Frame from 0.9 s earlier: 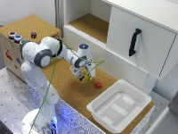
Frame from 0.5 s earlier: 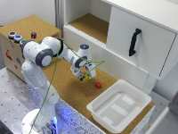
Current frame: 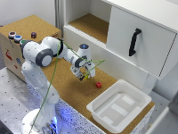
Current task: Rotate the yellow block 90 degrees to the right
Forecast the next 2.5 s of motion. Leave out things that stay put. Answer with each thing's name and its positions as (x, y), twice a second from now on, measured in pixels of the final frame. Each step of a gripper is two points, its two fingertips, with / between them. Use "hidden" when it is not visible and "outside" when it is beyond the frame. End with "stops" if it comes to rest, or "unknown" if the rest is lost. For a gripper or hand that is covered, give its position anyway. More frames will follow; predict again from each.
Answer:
yellow block: (87, 76) (84, 74) (80, 72) (80, 74) stops
gripper: (90, 74)/(88, 72) (87, 73)/(86, 70) (80, 70)/(81, 68) (78, 72)/(81, 70) (78, 73)/(82, 70) (79, 71)/(82, 64)

